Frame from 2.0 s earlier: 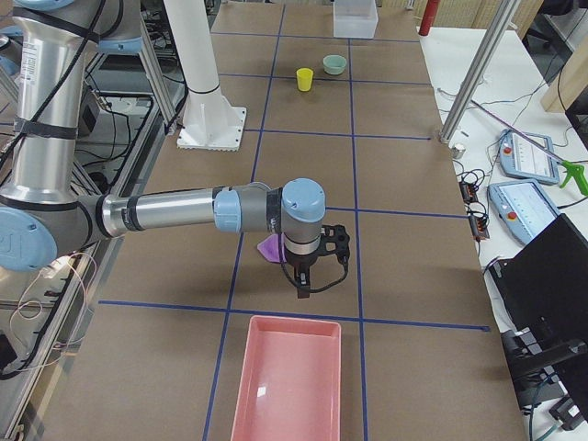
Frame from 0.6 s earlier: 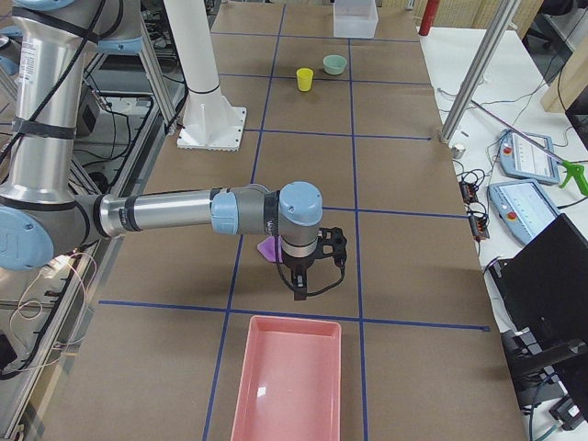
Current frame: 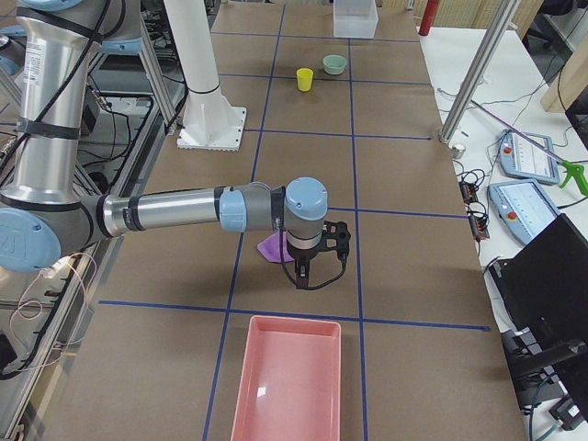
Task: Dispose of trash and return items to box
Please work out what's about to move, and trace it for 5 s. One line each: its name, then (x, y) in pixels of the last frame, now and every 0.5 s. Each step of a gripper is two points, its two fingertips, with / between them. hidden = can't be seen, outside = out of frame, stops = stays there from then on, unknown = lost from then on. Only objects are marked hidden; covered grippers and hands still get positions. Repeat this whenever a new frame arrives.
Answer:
purple cloth: (288, 246) (288, 246) (288, 246) (288, 246) (288, 246) (289, 251) (296, 286) (286, 339) (269, 400) (272, 403) (275, 406)
robot's left gripper: (337, 2)/(332, 9) (337, 1)/(332, 9) (337, 2)/(333, 9) (337, 1)/(333, 9) (337, 1)/(333, 8) (338, 1)/(334, 8) (338, 2)/(334, 9) (339, 9)/(337, 16) (336, 32)/(337, 39) (336, 50)/(337, 58) (337, 59)/(338, 67)
robot's right gripper: (301, 255)/(302, 286) (305, 251)/(305, 280) (311, 229)/(308, 255) (301, 224)/(299, 248) (293, 233)/(291, 250) (293, 236)/(293, 238) (300, 262)/(300, 264) (295, 360)/(295, 362) (272, 386)/(274, 399) (265, 373)/(269, 412) (262, 368)/(265, 410)

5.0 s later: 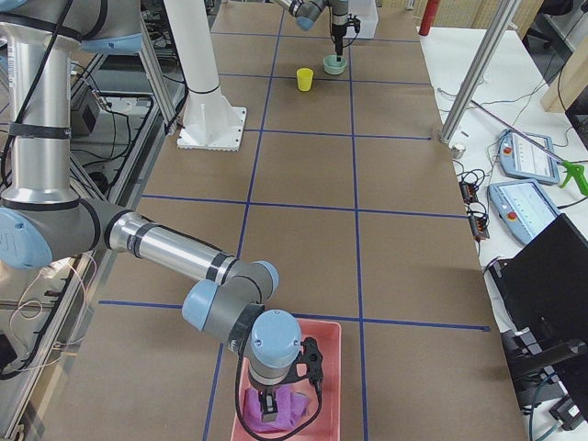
pale green bowl: (334, 64) (335, 64) (335, 63) (339, 48) (343, 28) (347, 10) hidden hidden hidden hidden hidden
robot's left gripper: (337, 59)/(338, 67) (333, 67)/(333, 73) (337, 60)/(337, 60) (353, 21)/(353, 21) (353, 7)/(353, 7) (347, 15)/(347, 15) (346, 19)/(346, 19) (353, 12)/(354, 15) (352, 5)/(354, 9) (324, 31)/(326, 37) (307, 58)/(307, 65)
robot's right gripper: (262, 368)/(265, 410) (262, 367)/(266, 409) (266, 362)/(270, 404) (269, 362)/(274, 403) stops

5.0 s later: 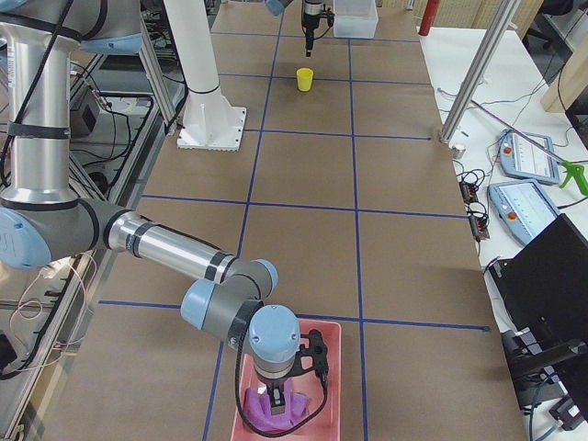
yellow cup: (304, 79) (304, 79) (304, 79) (307, 75) (324, 49) (341, 22) (356, 2) (350, 3) (345, 6) stops
robot's left gripper: (307, 58)/(307, 65) (306, 68)/(306, 76) (307, 73)/(307, 81) (306, 79)/(306, 82) (319, 60)/(319, 60) (342, 22)/(342, 22) (358, 0)/(358, 0) (352, 3)/(352, 3) (346, 7)/(346, 8) (343, 11)/(343, 11) (345, 11)/(345, 13)
robot's right gripper: (271, 361)/(276, 402) (270, 361)/(274, 403) (269, 362)/(274, 403) (269, 362)/(274, 403) (271, 360)/(276, 401) (291, 330)/(295, 370) (306, 282)/(309, 316) (309, 263)/(311, 295) (309, 261)/(310, 293) stops

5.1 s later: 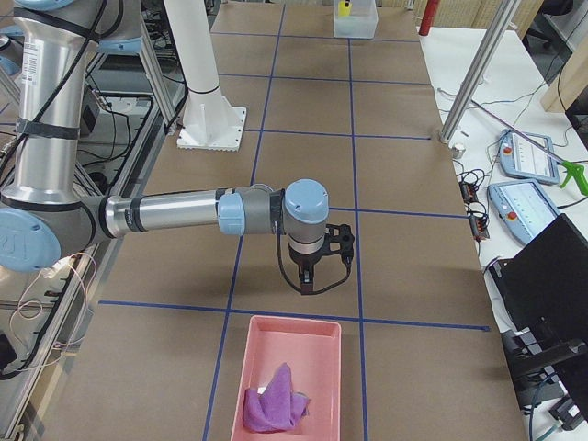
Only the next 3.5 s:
robot's left gripper: (347, 10)/(346, 13) outside outside outside/(336, 7) (330, 3)/(327, 10) (327, 5)/(325, 12) (328, 5)/(326, 12) (331, 2)/(329, 9)

